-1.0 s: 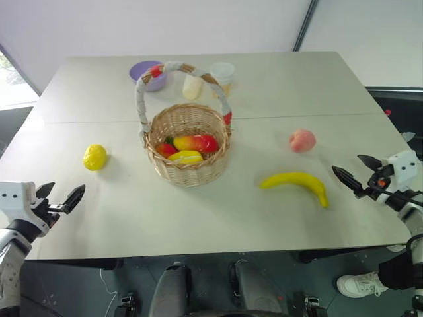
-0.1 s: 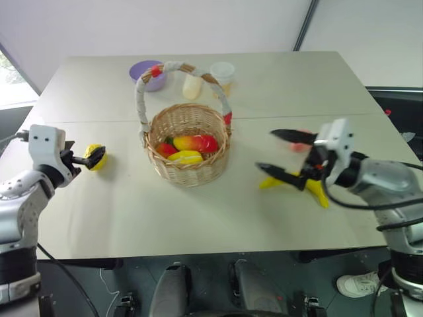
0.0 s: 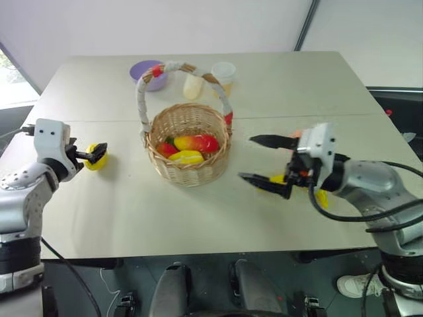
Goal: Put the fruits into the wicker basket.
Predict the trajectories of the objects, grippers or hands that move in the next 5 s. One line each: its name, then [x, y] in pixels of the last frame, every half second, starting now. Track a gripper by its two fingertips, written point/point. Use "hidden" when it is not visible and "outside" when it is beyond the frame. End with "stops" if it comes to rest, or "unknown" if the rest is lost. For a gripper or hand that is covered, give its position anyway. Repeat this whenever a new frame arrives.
yellow lemon: [95, 157] [95, 157] [91, 157] [173, 131] [205, 139] [210, 145] [208, 145] [211, 145] stops
yellow banana: [298, 183] [298, 183] [298, 183] [298, 183] [298, 183] [298, 183] [288, 167] [180, 127] [182, 131] [182, 134] [184, 134]
left gripper: [77, 138]/[107, 143] [89, 151]/[114, 157] [81, 151]/[104, 155] [165, 119]/[187, 138] [197, 125]/[213, 152] [219, 157]/[229, 192] [177, 144]/[194, 170] [136, 143]/[157, 164] [157, 140]/[176, 164] [187, 139]/[204, 168] [197, 145]/[214, 173]
right gripper: [249, 139]/[238, 174] [219, 148]/[211, 187] [220, 143]/[210, 184] [243, 139]/[232, 175] [296, 159]/[283, 187] [309, 169]/[299, 190] [296, 157]/[291, 169] [196, 118]/[190, 131] [252, 120]/[239, 137] [311, 127]/[291, 141] [307, 129]/[294, 135]

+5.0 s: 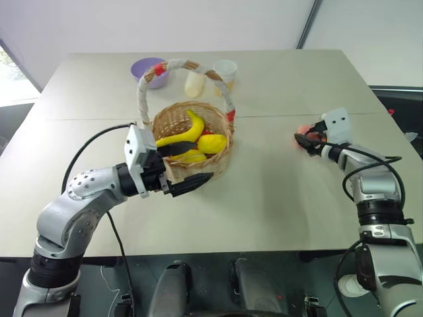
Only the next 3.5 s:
yellow banana: [184, 134] [182, 134] [184, 135] [181, 135] [180, 133] [193, 128] [262, 112] [316, 100]
pink peach: [309, 137] [263, 138] [189, 127] [191, 138] [189, 142] [205, 132] [284, 115] [346, 101]
wicker fruit basket: [187, 135] [187, 135] [187, 135] [187, 135] [187, 131] [201, 122] [278, 113] [338, 106]
left gripper: [197, 145]/[214, 173] [160, 143]/[178, 167] [141, 145]/[161, 168] [145, 143]/[166, 166] [156, 140]/[177, 162] [164, 138]/[184, 161] [174, 138]/[192, 160] [180, 137]/[197, 158]
right gripper: [307, 129]/[294, 135] [265, 124]/[256, 140] [192, 112]/[179, 129] [212, 111]/[193, 137] [239, 117]/[224, 133] [243, 113]/[236, 115] [317, 111]/[310, 111] [373, 110]/[366, 108]

